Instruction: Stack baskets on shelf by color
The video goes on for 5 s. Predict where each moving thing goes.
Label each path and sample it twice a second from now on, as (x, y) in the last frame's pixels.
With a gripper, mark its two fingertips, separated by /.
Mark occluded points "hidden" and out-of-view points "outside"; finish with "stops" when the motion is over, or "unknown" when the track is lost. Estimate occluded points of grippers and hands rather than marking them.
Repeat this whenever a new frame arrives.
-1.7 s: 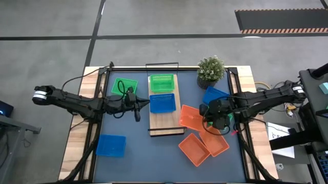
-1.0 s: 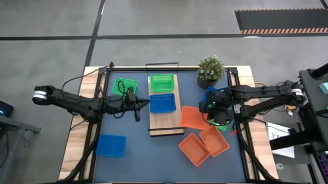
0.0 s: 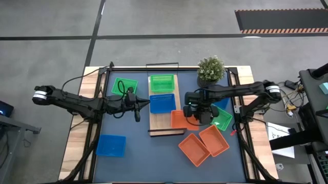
orange plastic basket: (185, 120) (183, 120) (180, 120) (177, 119) (176, 118) (178, 119) (179, 120) (174, 120) (168, 120) stops
robot's right gripper: (196, 121)/(196, 121) (194, 121)/(194, 121) (194, 121)/(194, 121) (189, 120)/(189, 120) (188, 120)/(188, 120) (190, 120)/(186, 118) (194, 113)/(193, 111) (190, 117)/(190, 117) (185, 117)/(185, 117) (181, 116)/(181, 116) (182, 107)/(182, 107)

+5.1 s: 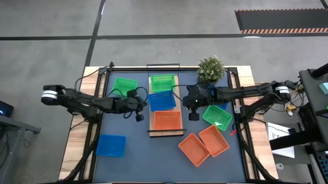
robot's left gripper: (147, 104)/(148, 104) (153, 101)/(153, 101) (152, 99)/(152, 99) (150, 99)/(150, 100) (149, 102)/(149, 103) (152, 101)/(152, 102) (151, 115)/(151, 116) (154, 118)/(154, 119) (154, 118)/(154, 119) (153, 119)/(153, 119) (143, 113)/(143, 113)
robot's right gripper: (183, 104)/(183, 104) (180, 95)/(180, 95) (176, 99)/(176, 99) (179, 99)/(179, 99) (185, 106)/(185, 106) (185, 111)/(185, 111) (183, 117)/(183, 117) (179, 117)/(179, 117) (178, 115)/(178, 115) (178, 113)/(178, 113) (185, 112)/(185, 112)

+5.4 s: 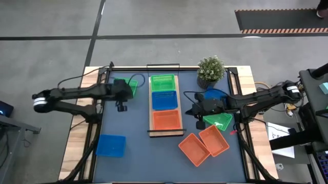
green plastic basket: (125, 87) (125, 87) (125, 86) (123, 85) (123, 87) (135, 96) (159, 89) (162, 83) stops
robot's left gripper: (129, 96)/(129, 96) (126, 93)/(126, 96) (127, 90)/(126, 93) (126, 94)/(126, 96) (125, 90)/(125, 90) (138, 107)/(138, 107) (162, 97)/(162, 97) (165, 89)/(165, 89) stops

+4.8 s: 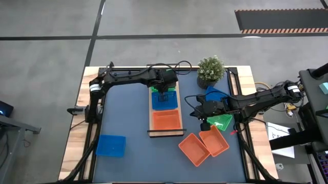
orange plastic basket: (214, 141) (214, 141) (214, 141) (214, 141) (214, 141) (214, 141) (214, 141) (214, 141) (214, 141) (213, 135) (210, 120)
robot's left gripper: (166, 88)/(166, 88) (166, 88)/(166, 88) (166, 85)/(166, 88) (170, 98)/(170, 102) (161, 106)/(160, 111) (151, 103)/(151, 108) (151, 104)/(151, 108) (151, 104)/(151, 109) (151, 103)/(151, 108) (151, 103)/(151, 108) (146, 102)/(147, 106)
robot's right gripper: (190, 115)/(190, 115) (190, 115)/(190, 115) (190, 115)/(190, 115) (190, 115)/(190, 115) (190, 115)/(190, 115) (205, 140)/(205, 140) (205, 143)/(208, 142) (201, 139)/(205, 137) (200, 139)/(203, 138) (201, 141)/(202, 140) (207, 131)/(207, 131)

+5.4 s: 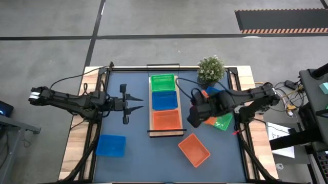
orange plastic basket: (207, 108) (181, 106) (172, 112) (169, 116) (169, 117) (168, 119) stops
robot's left gripper: (142, 100)/(143, 105) (142, 100)/(142, 105) (142, 100)/(142, 105) (142, 100)/(142, 105) (142, 100)/(142, 105) (143, 101)/(143, 106) (144, 107)/(144, 111) (145, 116)/(145, 116) (148, 119)/(148, 119) (142, 128)/(142, 128) (114, 149)/(114, 149)
robot's right gripper: (196, 110)/(196, 110) (173, 110)/(173, 110) (166, 118)/(166, 118) (165, 121)/(165, 121) (163, 120)/(163, 119) (171, 119)/(171, 116) (183, 113)/(183, 113) (184, 115)/(184, 115) (179, 115)/(179, 115) (185, 113)/(185, 113) (182, 114)/(182, 114)

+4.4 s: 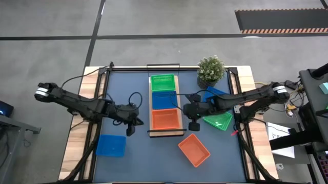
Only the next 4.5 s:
blue plastic basket: (111, 146) (111, 146) (111, 146) (111, 145) (110, 145) (118, 125) (135, 104) (163, 96) stops
robot's left gripper: (144, 124)/(144, 124) (118, 143)/(118, 143) (108, 155)/(107, 159) (111, 156)/(110, 162) (111, 157)/(111, 157) (116, 139)/(116, 139) (135, 113)/(135, 113) (162, 105)/(162, 105) stops
robot's right gripper: (184, 114)/(184, 114) (184, 113)/(184, 113) (183, 116)/(183, 116) (184, 118)/(184, 118) (184, 118)/(184, 118) (185, 119)/(185, 119) (189, 118)/(189, 118) (193, 116)/(193, 116) stops

